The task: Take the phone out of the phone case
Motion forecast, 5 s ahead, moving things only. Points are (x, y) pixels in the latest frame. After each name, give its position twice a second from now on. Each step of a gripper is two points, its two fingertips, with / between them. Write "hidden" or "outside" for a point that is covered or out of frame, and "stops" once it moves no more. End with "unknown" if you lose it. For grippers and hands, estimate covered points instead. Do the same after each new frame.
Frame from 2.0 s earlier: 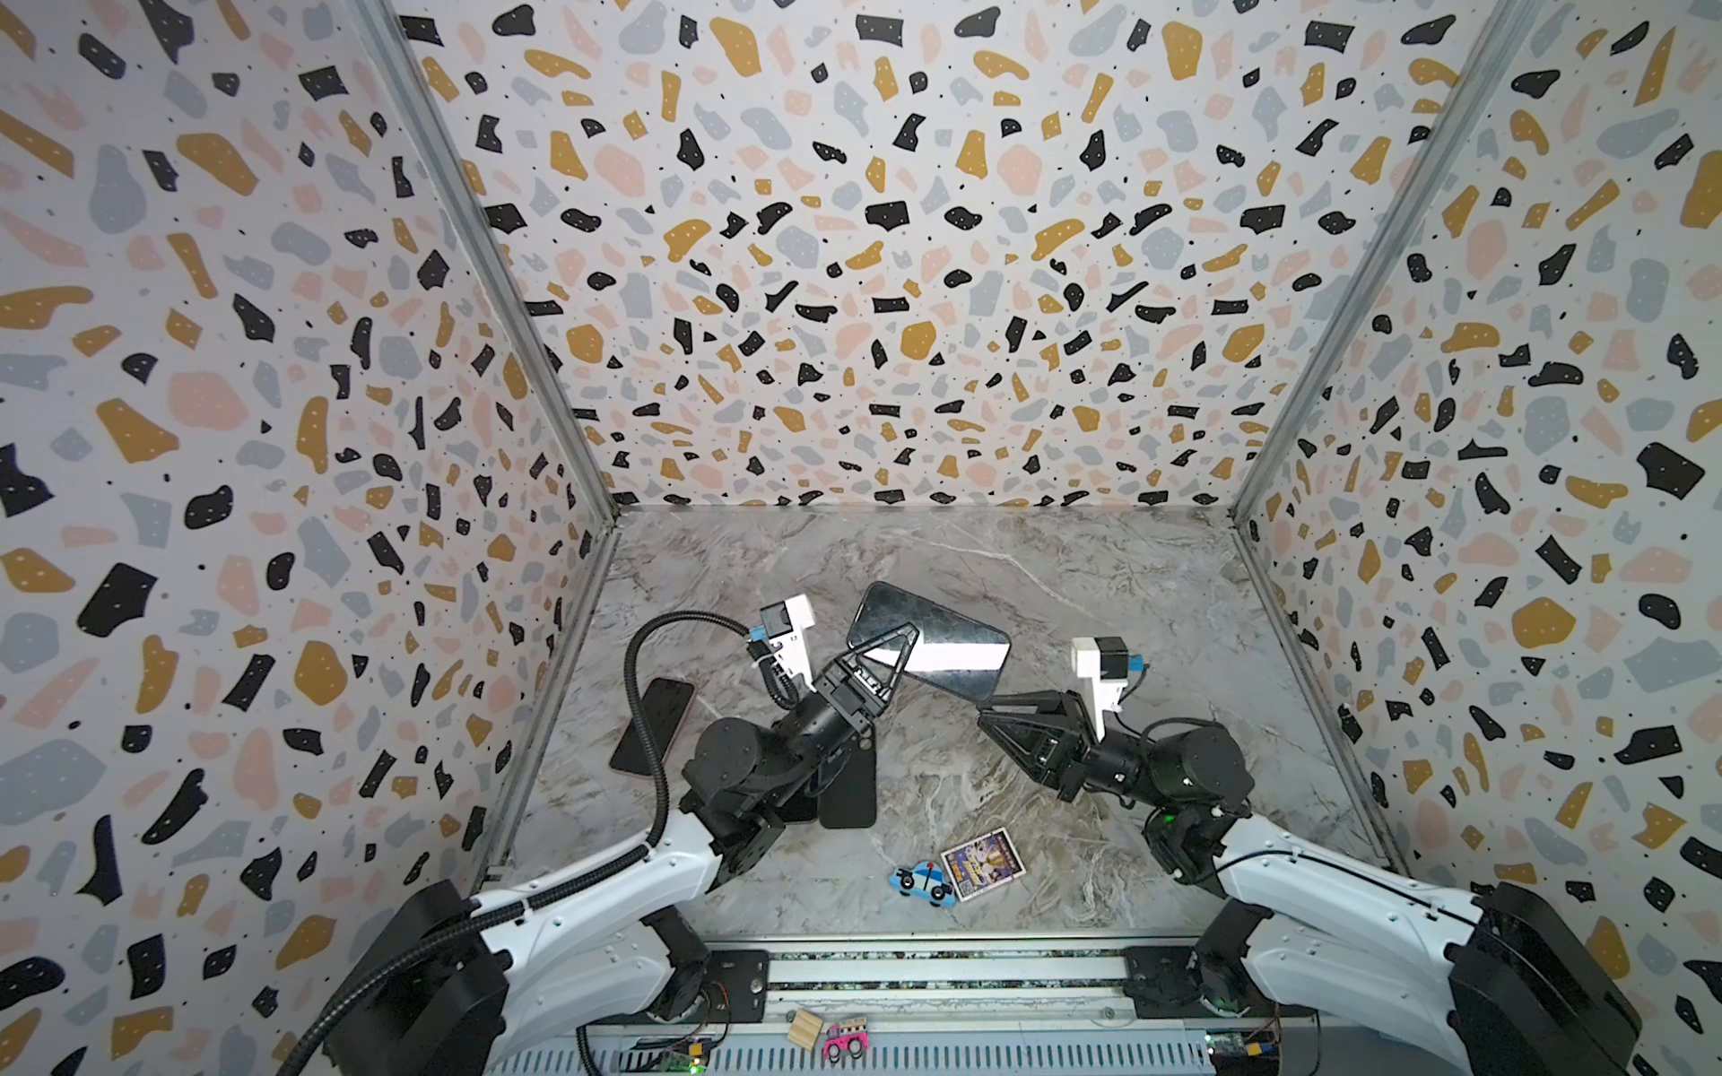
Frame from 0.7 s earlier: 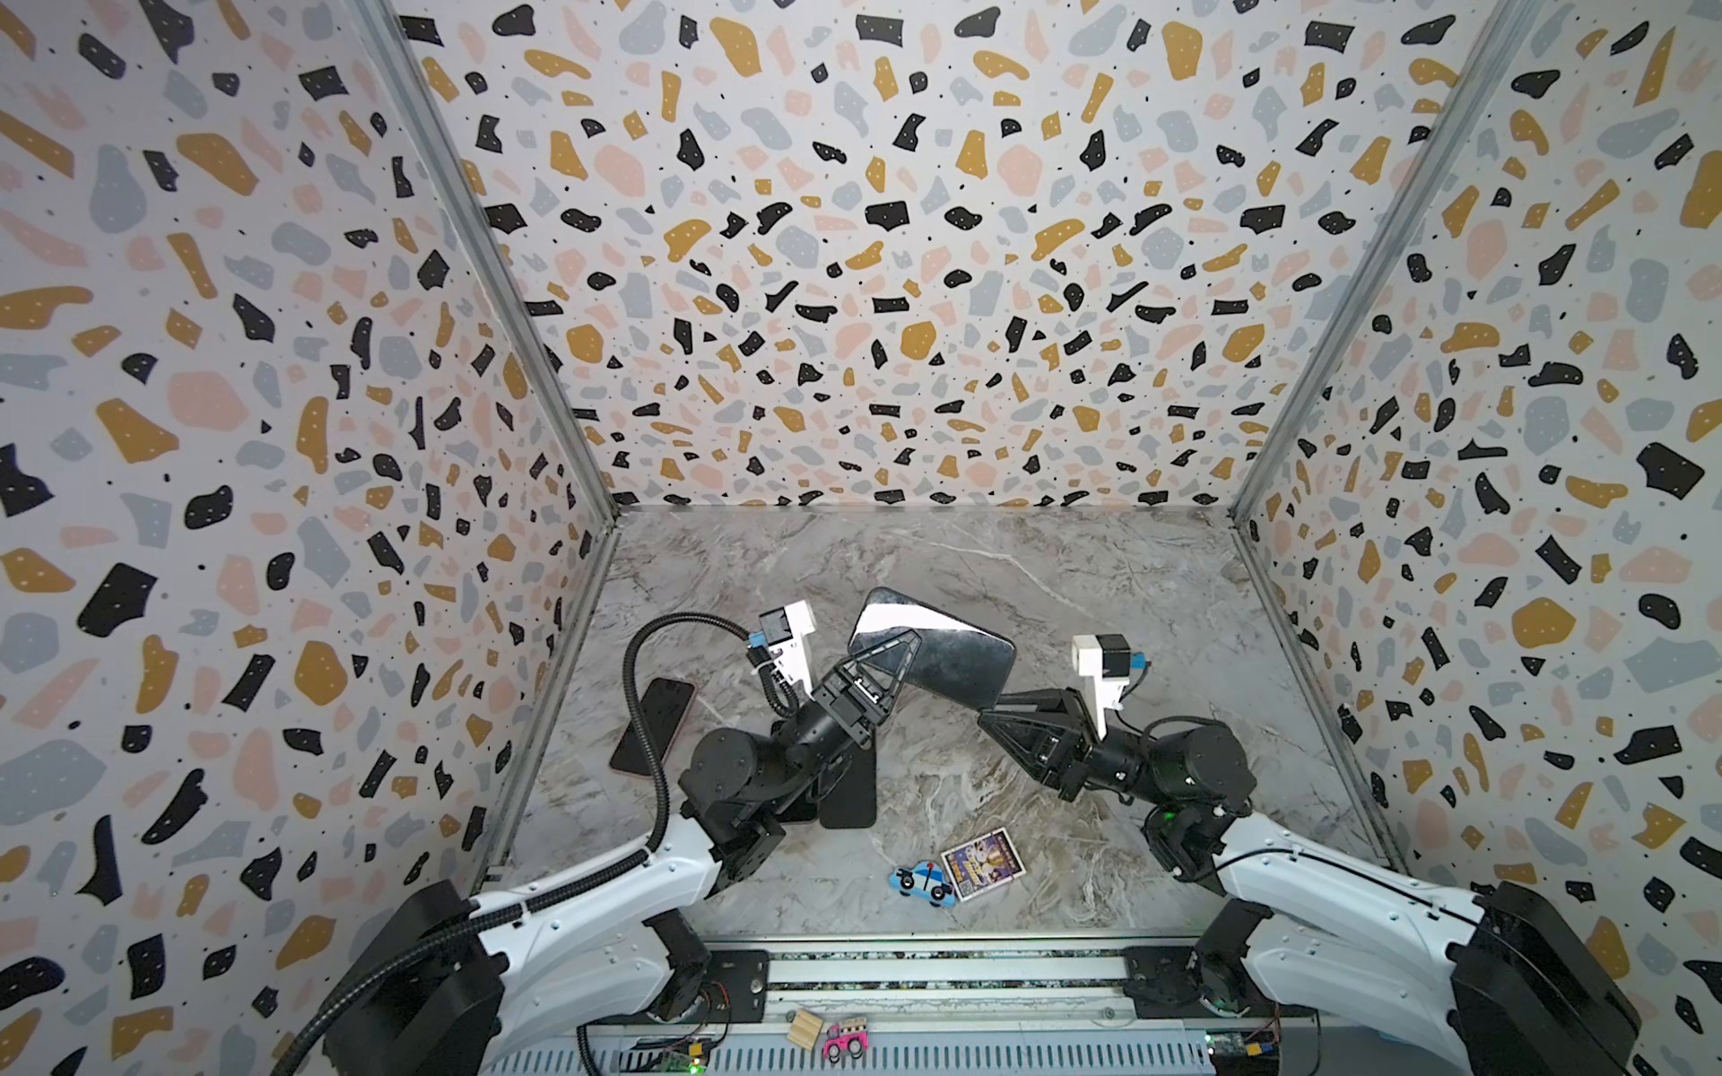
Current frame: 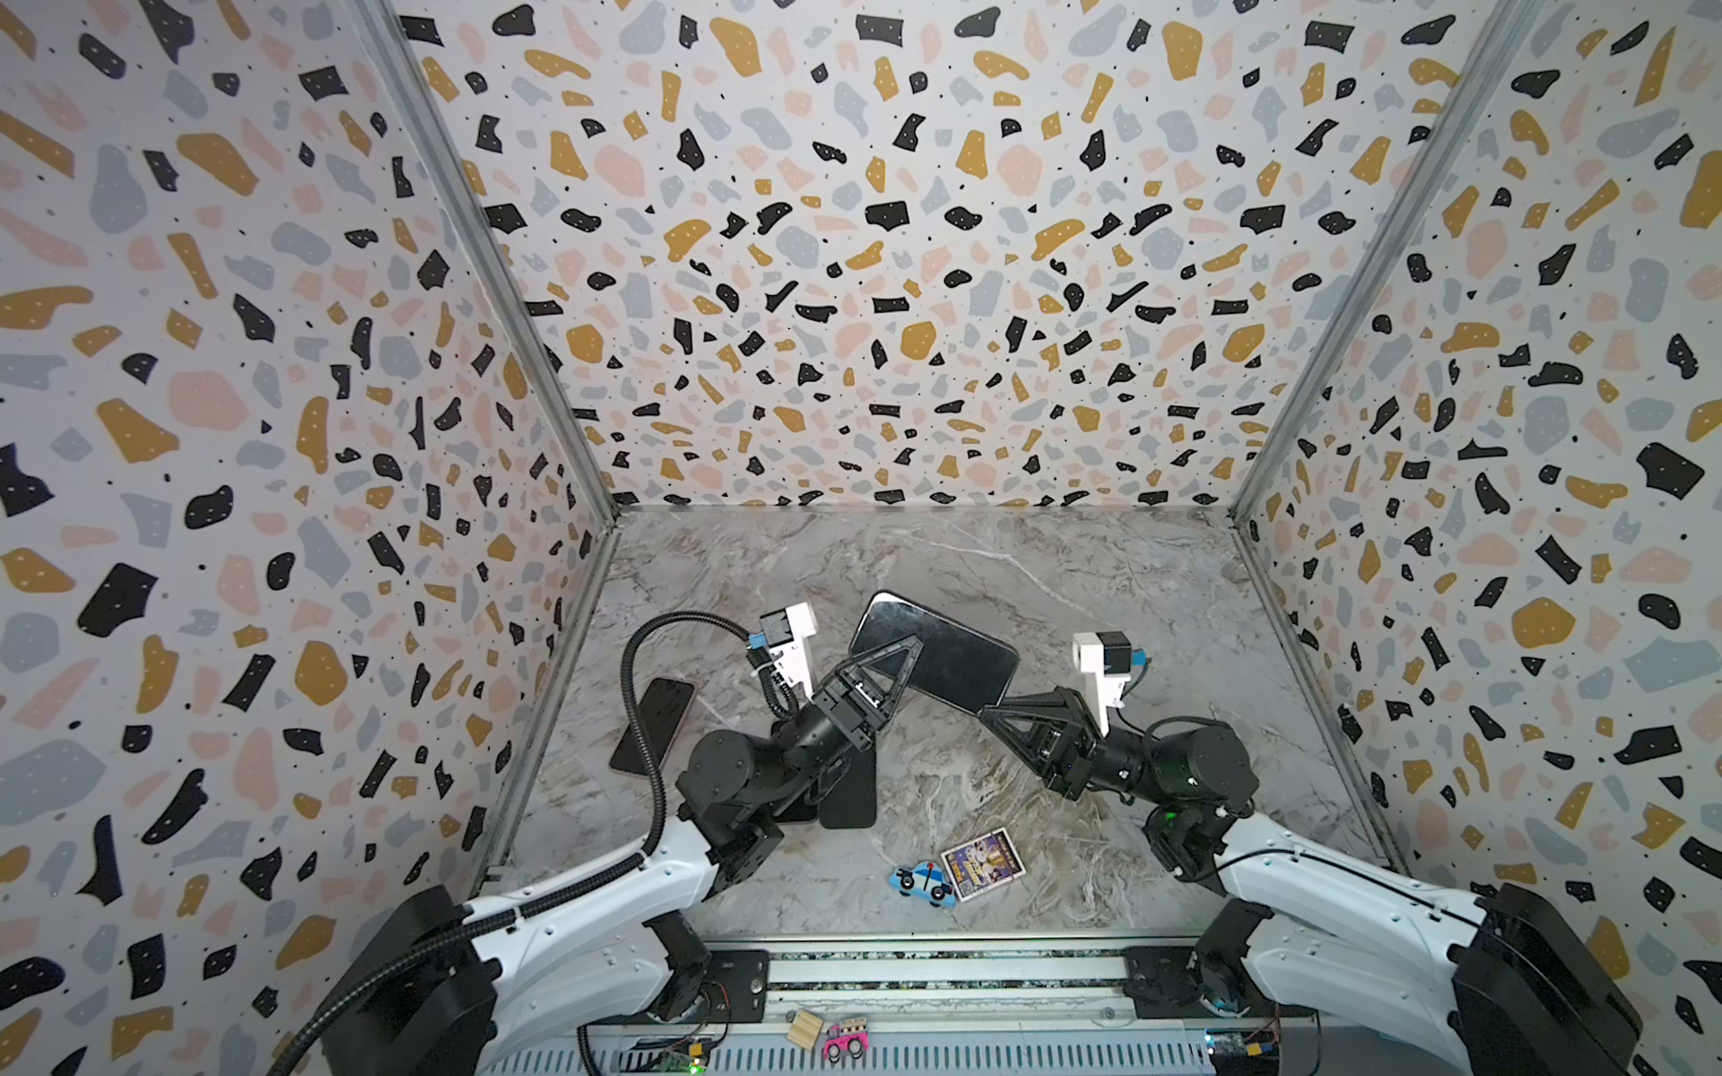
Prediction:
black smartphone: (934, 651) (946, 640) (949, 634) (949, 633) (959, 636) (959, 651) (952, 674) (946, 697) (946, 708) stops
black phone case: (934, 651) (946, 640) (949, 634) (949, 633) (959, 636) (959, 651) (952, 674) (946, 697) (946, 708) stops
robot's left gripper: (918, 640)/(919, 641) (936, 629)/(936, 628) (940, 626)/(941, 625) (939, 624)/(941, 622) (953, 629)/(954, 627) (945, 601)/(949, 602) (950, 659)/(953, 664) (950, 685)/(952, 690) stops
robot's right gripper: (983, 710)/(982, 705) (988, 708)/(989, 701) (991, 702)/(994, 693) (991, 701)/(991, 700) (1012, 715)/(1020, 692) (1031, 740)/(1047, 692) (1005, 779)/(1012, 734) (990, 787)/(988, 743) (985, 787)/(980, 760) stops

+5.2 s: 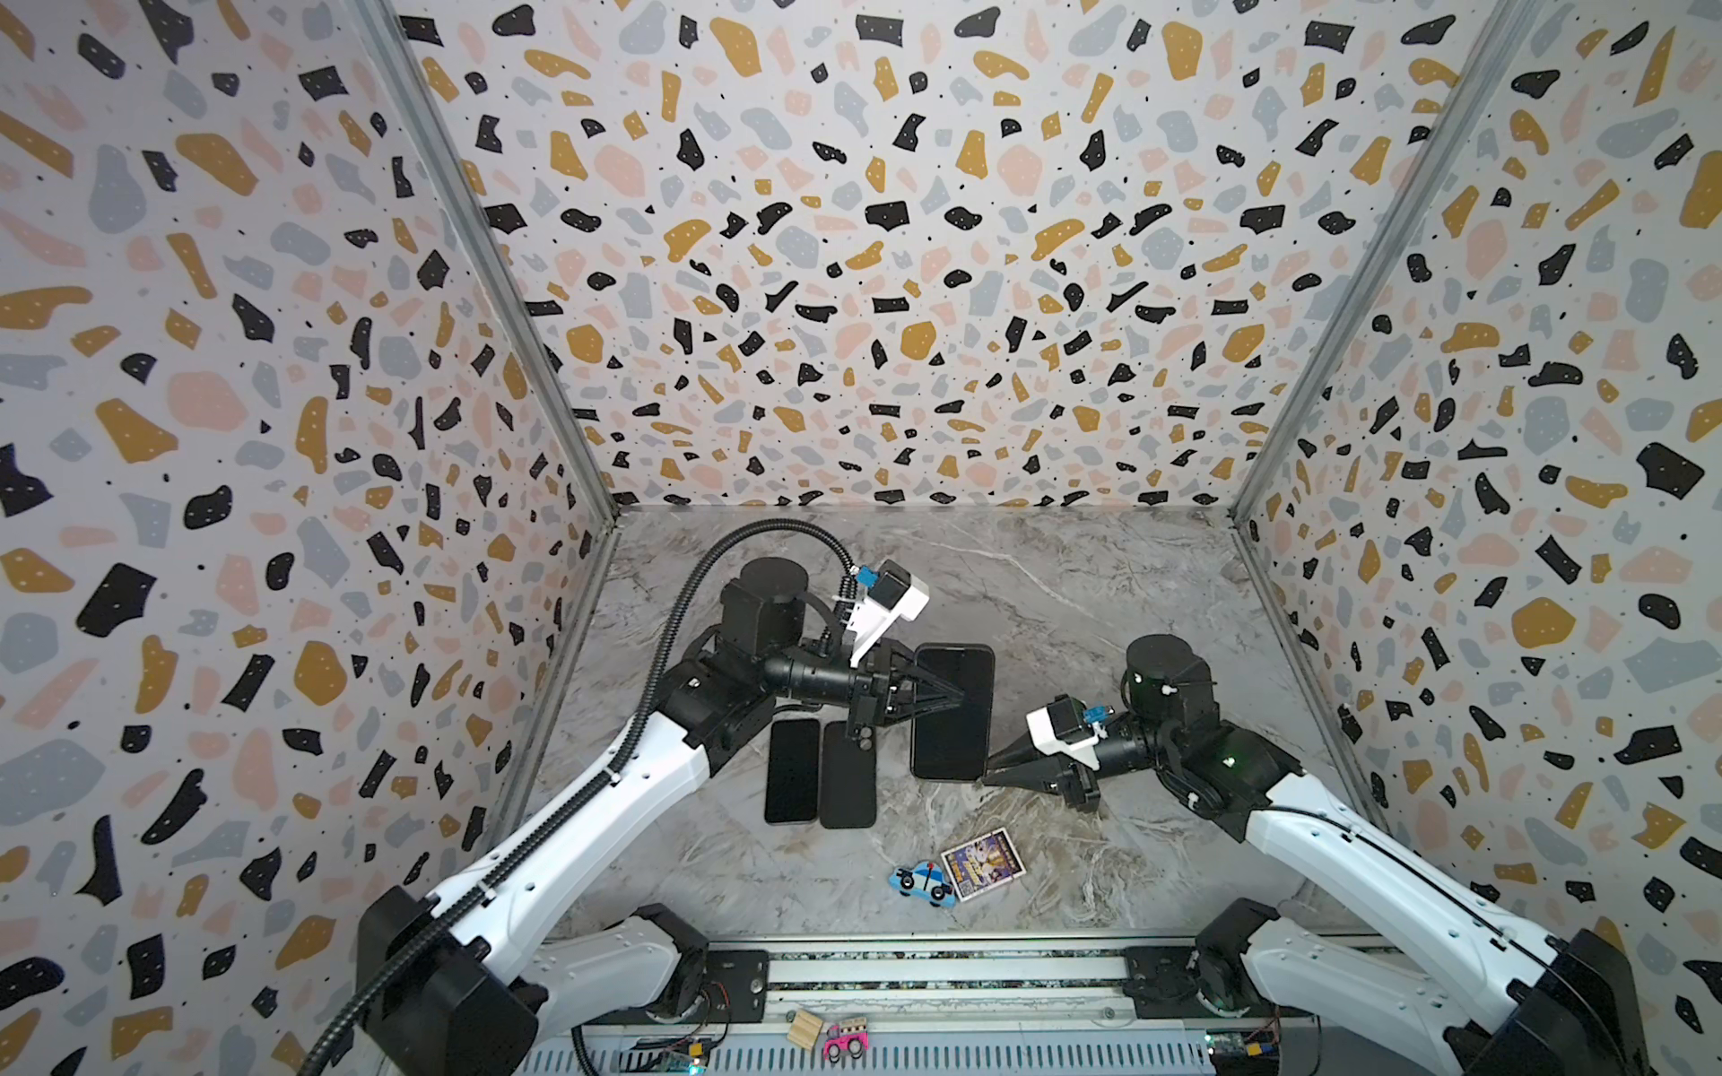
black smartphone: (952, 713) (961, 697) (964, 678) (965, 665) (961, 668) (961, 674) (961, 677) (973, 676) (972, 675) (958, 664) (942, 651)
black phone case: (952, 713) (961, 697) (964, 678) (965, 665) (961, 668) (961, 674) (961, 677) (973, 676) (972, 675) (958, 664) (942, 651)
robot's left gripper: (962, 693)/(963, 698) (978, 677)/(979, 680) (983, 666)/(984, 669) (979, 642)/(980, 645) (975, 649)/(976, 652) (974, 652)/(976, 655) (977, 657)/(978, 661) (993, 657)/(994, 660) (996, 656)/(998, 657) (979, 642)/(980, 642) (943, 615)/(943, 613)
robot's right gripper: (982, 785)/(979, 774) (977, 772)/(976, 770) (984, 774)/(984, 773) (990, 796)/(985, 758) (988, 777)/(983, 739) (981, 764)/(976, 731) (974, 756)/(972, 749) (973, 759)/(971, 751) (968, 755)/(968, 747) (976, 740)/(977, 733) (1010, 737)/(1017, 713)

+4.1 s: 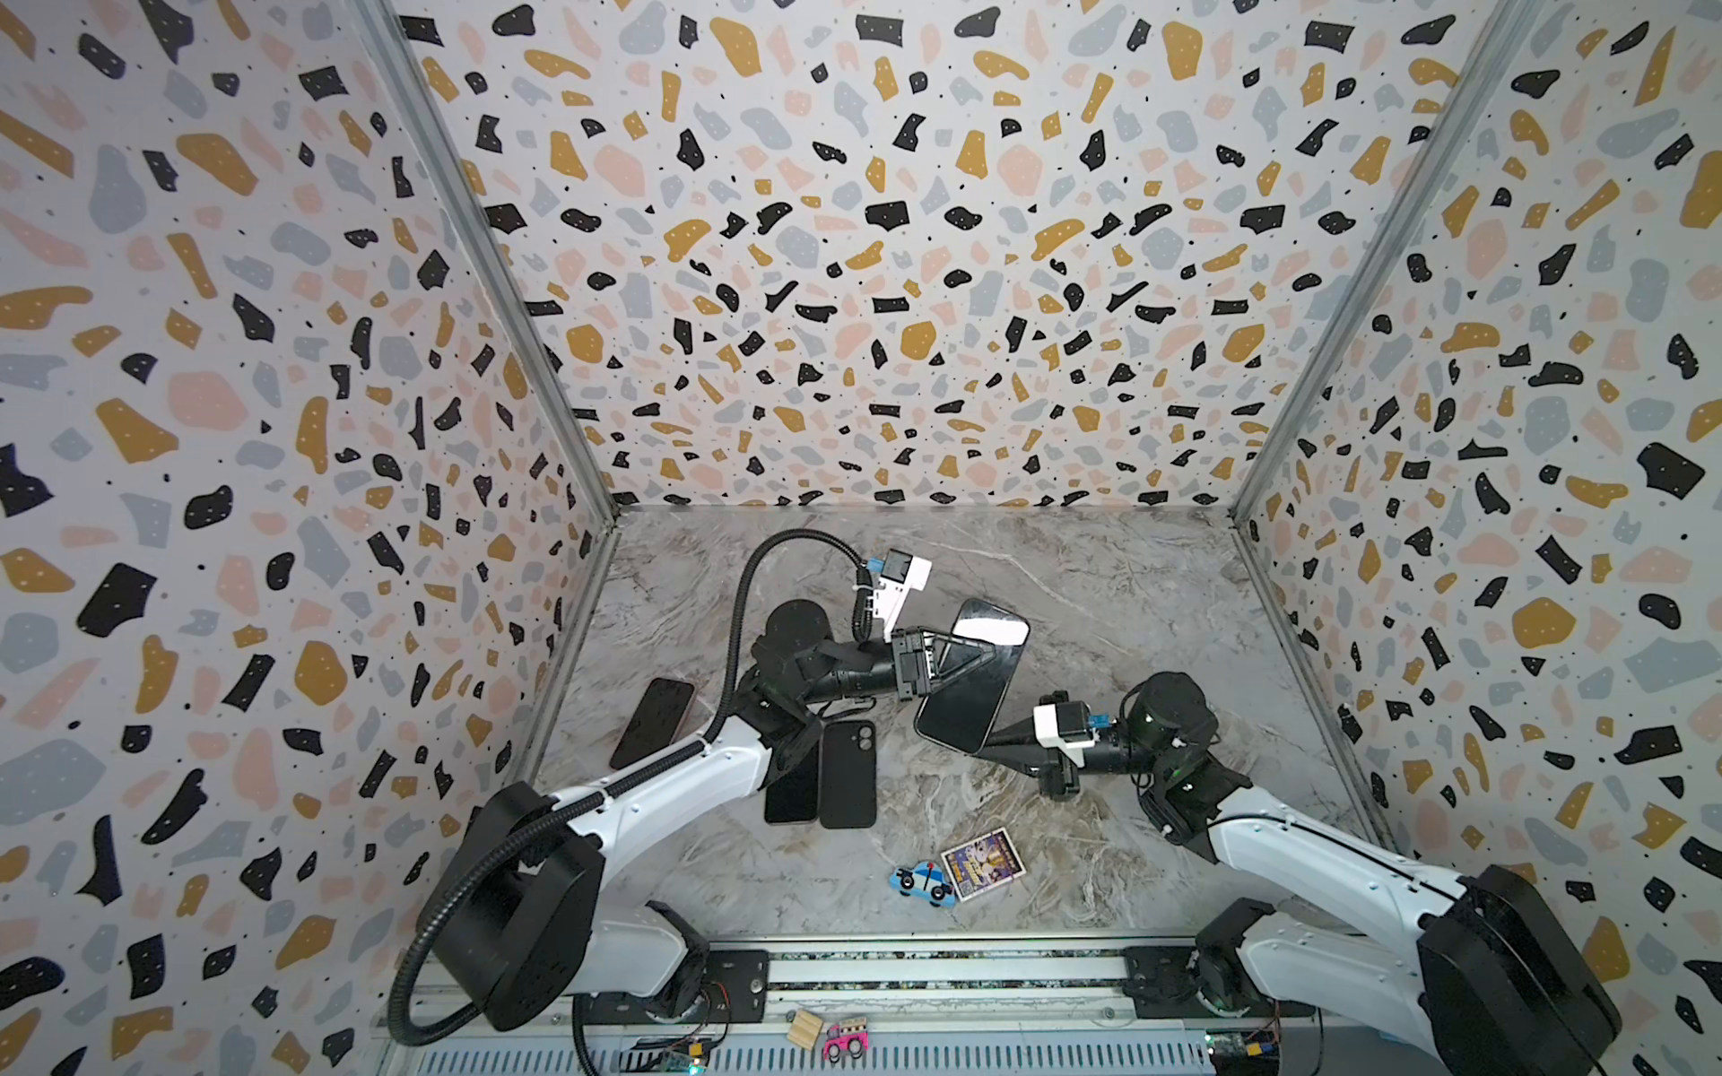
black smartphone: (971, 675) (955, 662) (939, 648) (925, 638) stops
black phone case: (971, 675) (955, 662) (939, 648) (925, 638) stops
robot's left gripper: (994, 655)/(996, 655) (973, 639)/(974, 638) (939, 611)/(939, 609) stops
robot's right gripper: (969, 752)/(968, 745) (982, 739)/(984, 721) (1006, 732)/(1012, 711) (965, 739)/(967, 723) (955, 725)/(957, 710) (957, 718)/(958, 704) (955, 713)/(956, 700) stops

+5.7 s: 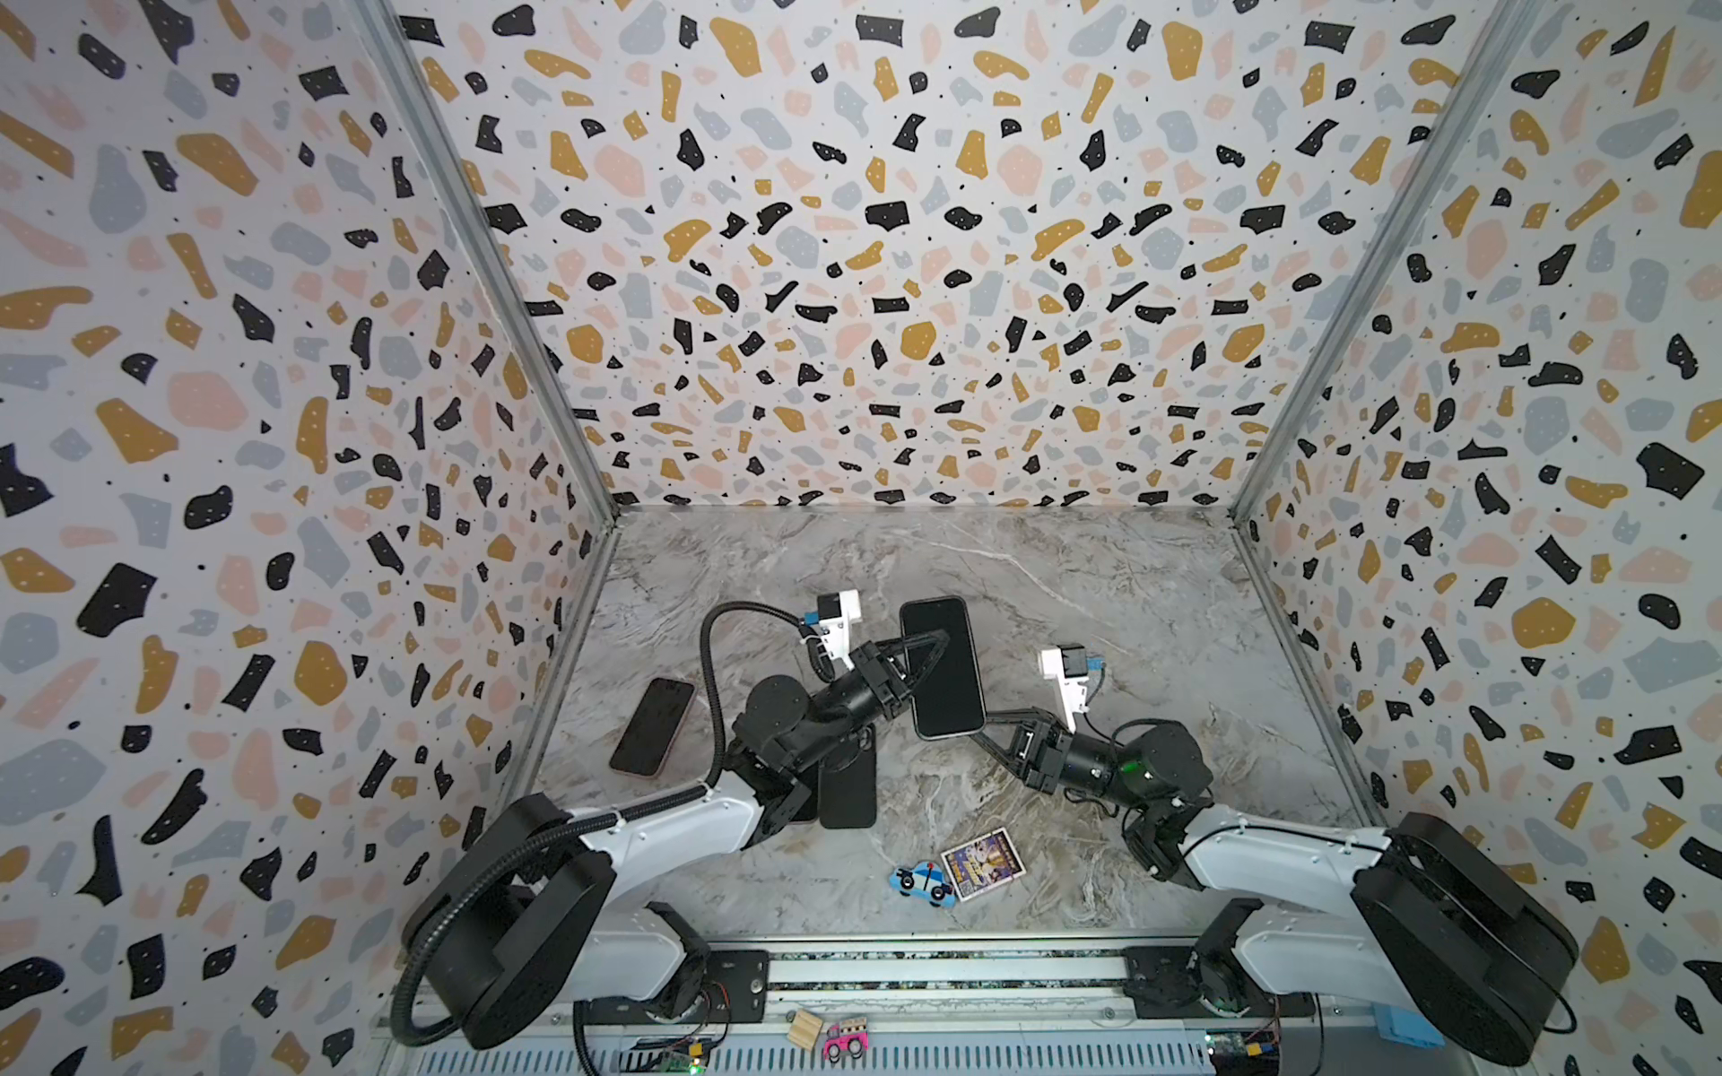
black smartphone: (942, 667) (964, 694) (977, 704) (984, 707) (988, 715) (991, 721) (993, 721) (994, 723) (994, 727) (990, 734) (977, 736)
black phone case: (942, 667) (964, 694) (977, 704) (984, 707) (988, 715) (991, 721) (993, 721) (994, 723) (997, 728) stops
robot's left gripper: (945, 640)/(946, 637) (970, 671)/(971, 668) (967, 682)/(976, 668) (952, 679)/(971, 664) (933, 672)/(962, 661) (958, 670)/(1000, 699) (978, 729)/(1010, 788) (974, 728)/(1000, 780) (972, 716)/(996, 758) (990, 732)/(1001, 751) (996, 741)/(1000, 748)
robot's right gripper: (965, 719)/(964, 717) (990, 745)/(991, 745) (999, 746)/(999, 746) stops

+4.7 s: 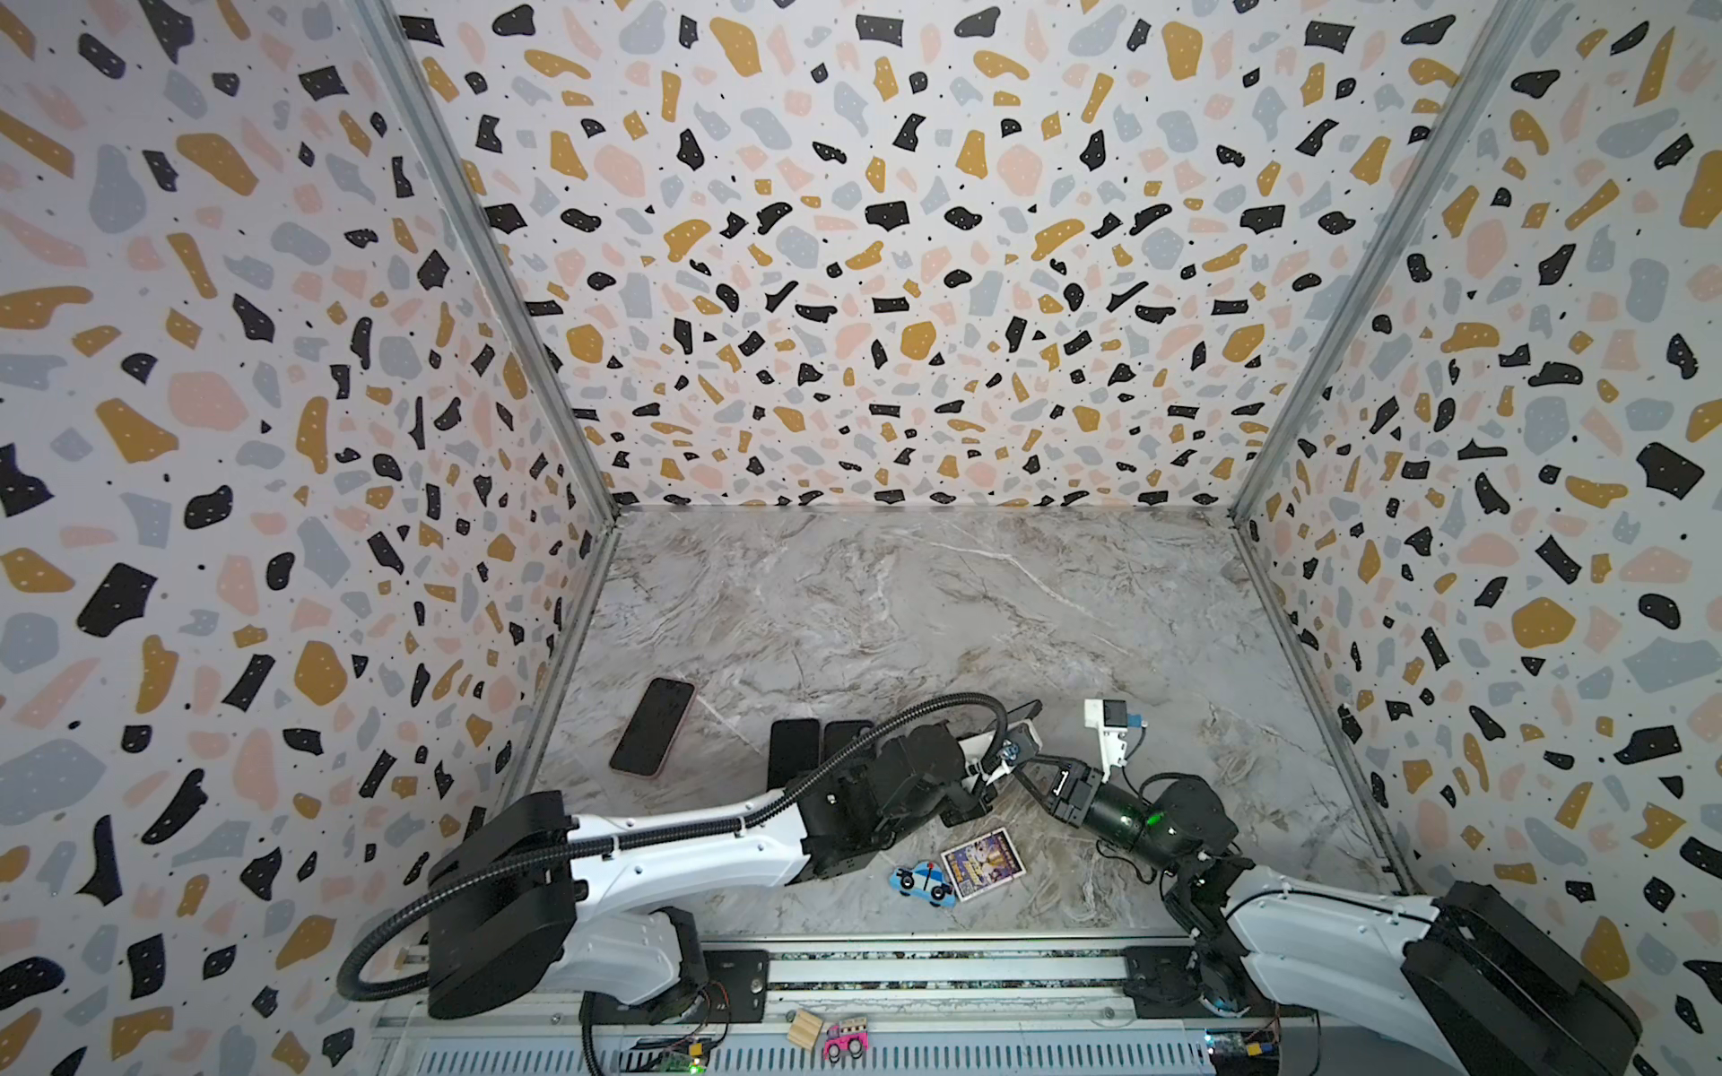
black smartphone: (987, 737) (971, 735) (954, 733) (936, 732) (924, 735) (914, 748) (910, 761) stops
robot's left gripper: (997, 741)/(1002, 750) (986, 741)/(990, 747) (942, 734)/(946, 740) (923, 736)/(927, 742) (915, 729)/(920, 734) (918, 751)/(922, 756) (919, 771)/(921, 777) (914, 773)/(916, 778) (913, 778)/(916, 790) (906, 775)/(915, 811) (902, 763)/(918, 811)

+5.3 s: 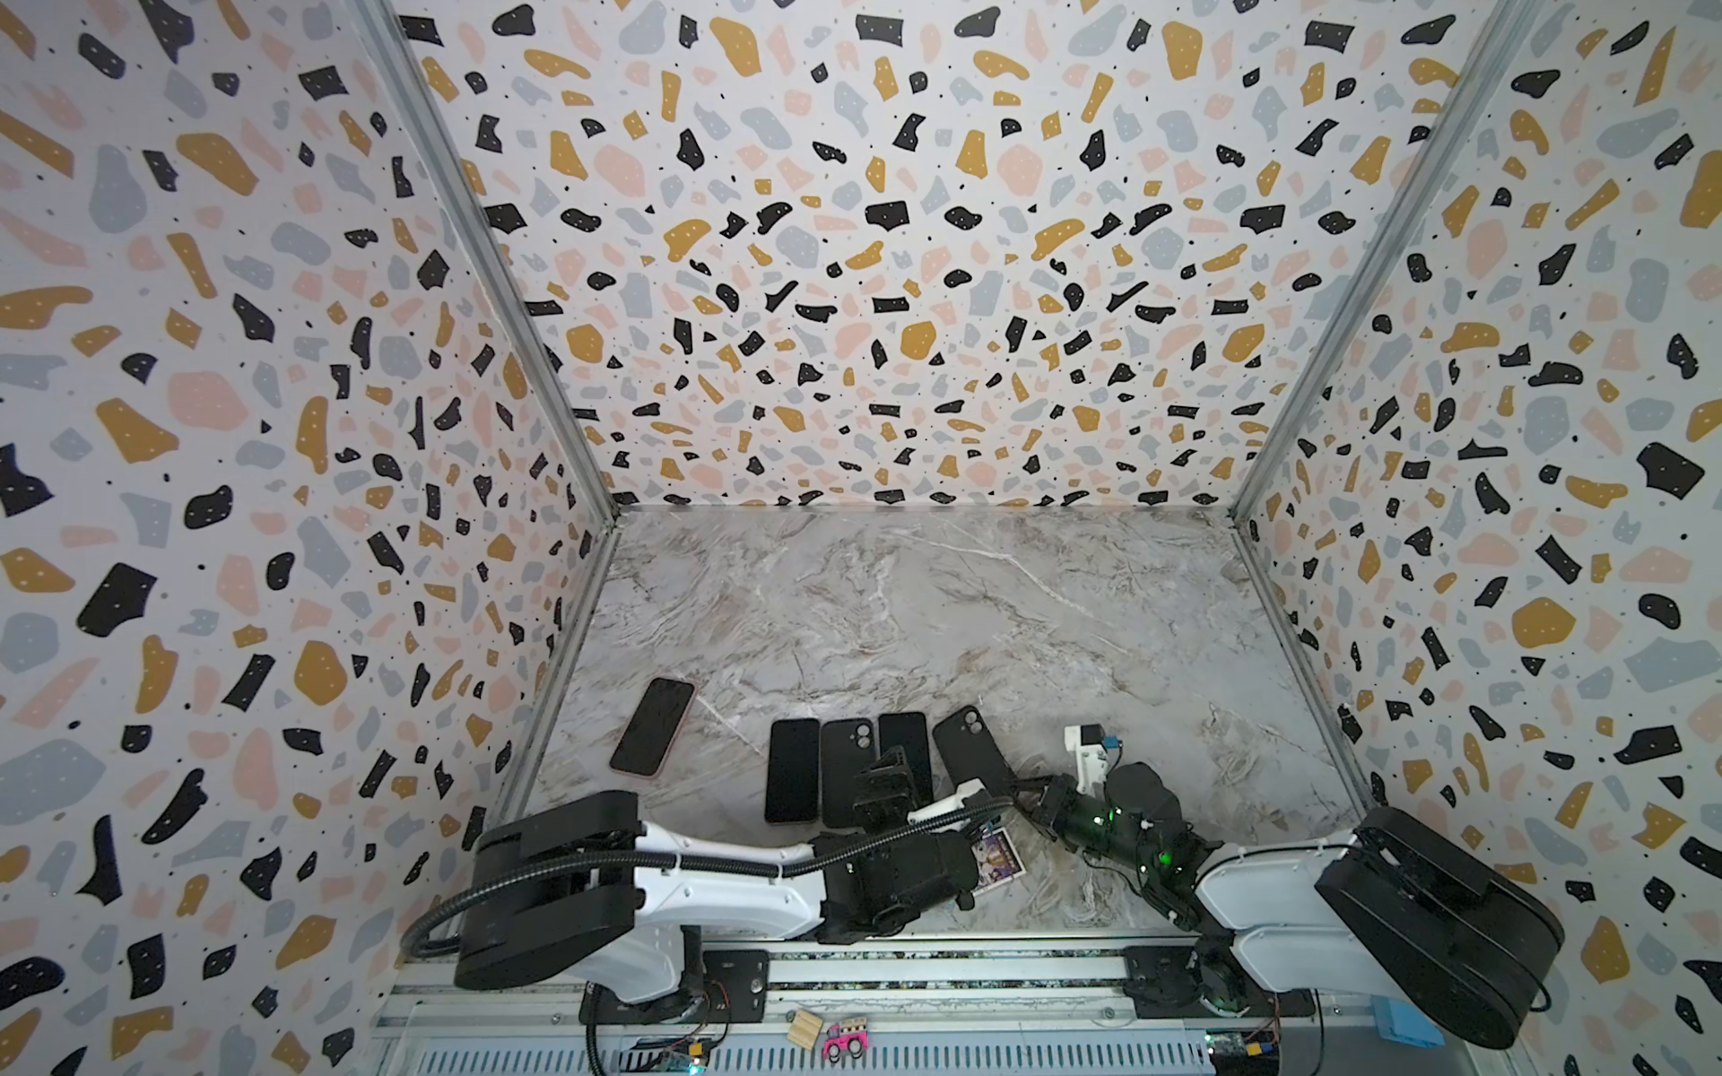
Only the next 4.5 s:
robot's left gripper: (897, 750)/(923, 803) (845, 701)/(919, 744) (807, 693)/(891, 723) stops
robot's right gripper: (1001, 787)/(1003, 789) (992, 783)/(994, 785) (973, 788)/(976, 789) (965, 799)/(967, 801) (968, 797)/(971, 799) (957, 792)/(966, 799) (957, 781)/(978, 793) (952, 783)/(981, 792) (958, 772)/(992, 777) (957, 762)/(985, 763)

